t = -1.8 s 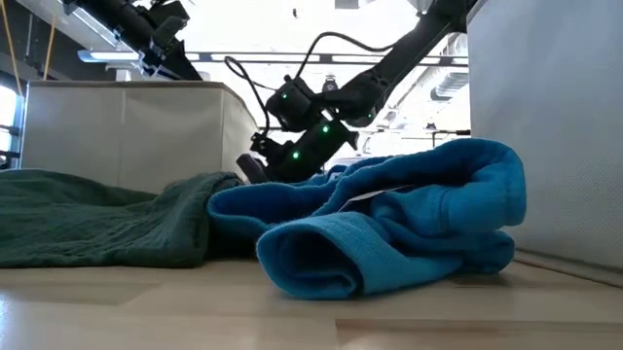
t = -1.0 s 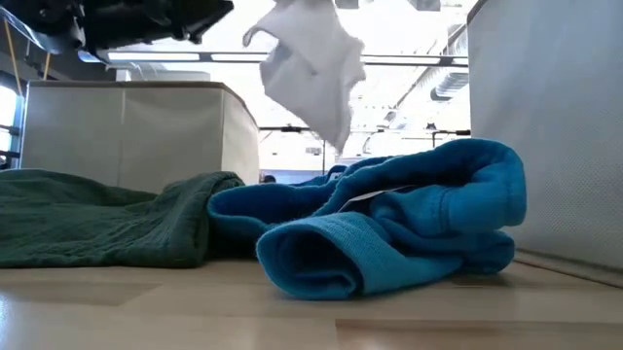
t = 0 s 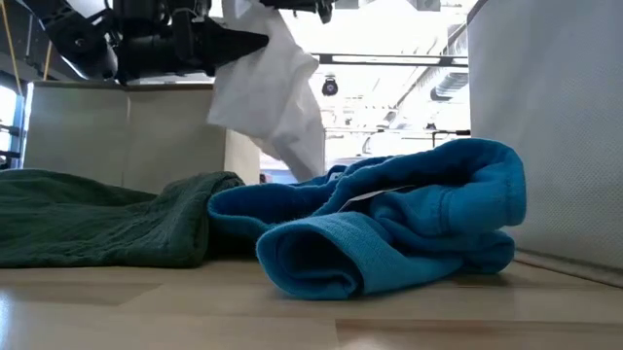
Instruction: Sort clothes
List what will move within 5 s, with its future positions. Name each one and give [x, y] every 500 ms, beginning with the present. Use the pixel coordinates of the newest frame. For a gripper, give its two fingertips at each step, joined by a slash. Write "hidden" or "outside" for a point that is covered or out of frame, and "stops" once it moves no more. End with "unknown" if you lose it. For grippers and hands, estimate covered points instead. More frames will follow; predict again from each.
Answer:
white cloth: [270, 86] [263, 83] [213, 62] [173, 73] hidden hidden hidden hidden hidden hidden hidden
robot's left gripper: [274, 48]/[267, 41] [268, 16]/[267, 15] [231, 2]/[231, 2] [181, 119]/[181, 119] [189, 164]/[192, 165] [198, 97]/[205, 95] [177, 184]/[179, 185] [175, 105]/[177, 105] [182, 108]/[184, 107] [195, 112]/[197, 111] [217, 58]/[218, 57]
robot's right gripper: [260, 11]/[260, 11] [290, 23]/[295, 27] [365, 30]/[371, 32] [373, 19]/[379, 20] [375, 23]/[381, 24] [375, 23]/[381, 24] [375, 24]/[381, 25] [359, 58]/[365, 58] [279, 141]/[283, 140] [295, 224]/[304, 219] [293, 234]/[293, 233]

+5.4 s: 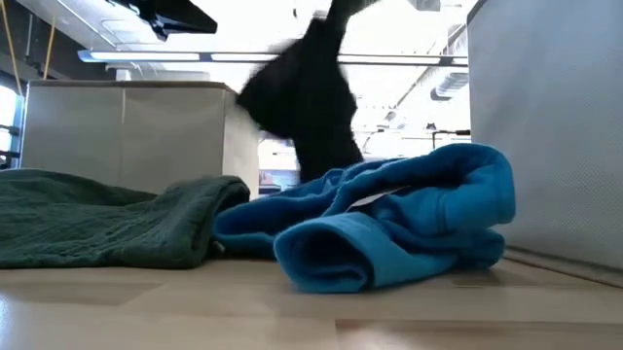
robot's left gripper: [216, 29]/[216, 27] [218, 27]/[217, 25] [223, 21]/[223, 18] [223, 20]/[223, 17] [222, 22]/[222, 20] [221, 26]/[220, 25] [217, 36]/[216, 34] [211, 47]/[210, 46] stops
robot's right gripper: [320, 45]/[320, 44] outside outside outside outside [382, 57]/[384, 74] [446, 176]/[449, 176] [443, 204]/[449, 203] [448, 248]/[445, 241] [384, 217]/[384, 216] [407, 16]/[410, 15]

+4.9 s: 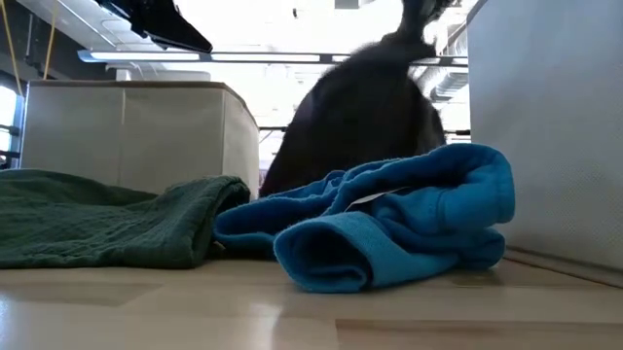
dark grey garment: [358, 134] [407, 56] hidden hidden [450, 54] [453, 40] [458, 29] hidden hidden hidden hidden
robot's left gripper: [210, 49]/[210, 48] [224, 19]/[224, 16] [225, 19]/[225, 16] [223, 23]/[223, 21] [223, 24]/[222, 22] stops
robot's right gripper: [392, 57]/[394, 56] outside outside outside outside outside outside outside outside outside/[519, 19] outside

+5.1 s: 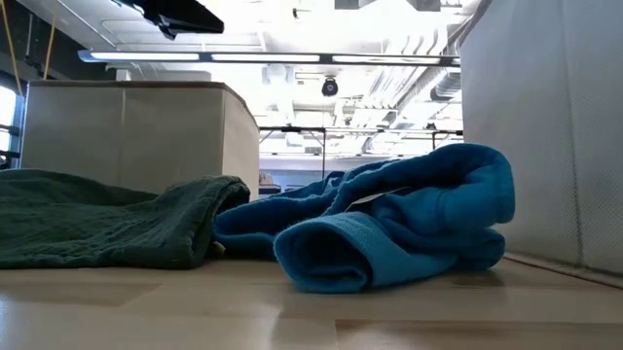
blue garment: [371, 219] [371, 219] [371, 219] [371, 219] [371, 219] [371, 219] [347, 168] [307, 83] [239, 30] [153, 82] [167, 87]
robot's left gripper: [222, 28]/[222, 26] [230, 36]/[230, 34] [230, 36]/[230, 34] [230, 38]/[230, 36] outside [337, 76]/[312, 64] [325, 240]/[296, 239] [362, 110]/[362, 110] outside [165, 69]/[168, 69] [188, 46]/[197, 41]
robot's right gripper: outside outside outside/[608, 24] outside outside outside outside outside outside outside outside

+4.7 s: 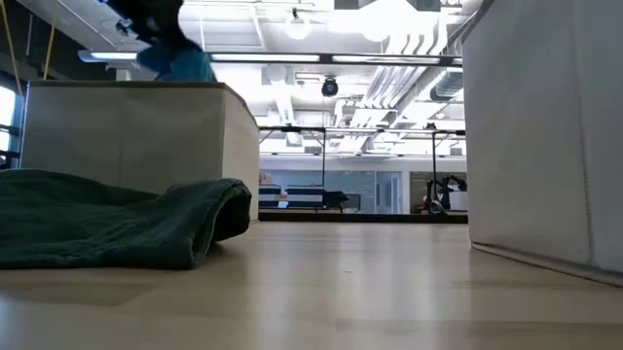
blue garment: [175, 86] [161, 89] [158, 90] [158, 90] hidden hidden hidden hidden [156, 86] hidden hidden
robot's left gripper: [185, 55]/[193, 55] [185, 62]/[194, 60] [210, 80]/[216, 73] [189, 112]/[192, 107] [184, 178]/[186, 179] [185, 99]/[187, 98] [188, 157]/[189, 157] [193, 120]/[193, 120] [188, 49]/[188, 49] [196, 91]/[198, 87] [180, 154]/[183, 155]
robot's right gripper: outside outside outside outside outside outside outside outside/[434, 0] stops

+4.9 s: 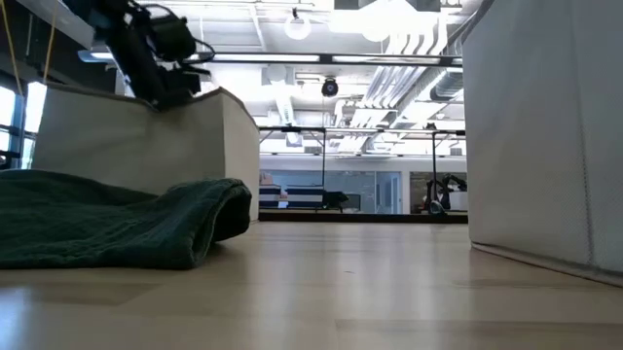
dark green garment: [116, 221] [116, 221] [116, 221] [116, 221] [117, 223] [118, 225] [119, 227] [164, 226] [212, 198] [224, 95] [222, 92]
robot's left gripper: [177, 156]/[180, 156] [196, 92]/[198, 90] [180, 162]/[183, 162] [184, 111]/[188, 109] outside [70, 106]/[67, 100] [45, 195]/[46, 191] [69, 243]/[69, 242] [201, 76]/[201, 76] outside outside
robot's right gripper: outside/[433, 2] outside/[433, 2] outside/[433, 2] outside/[432, 3] outside/[432, 3] outside/[431, 3] outside/[431, 3] outside/[431, 2] outside outside [210, 10]/[216, 32]

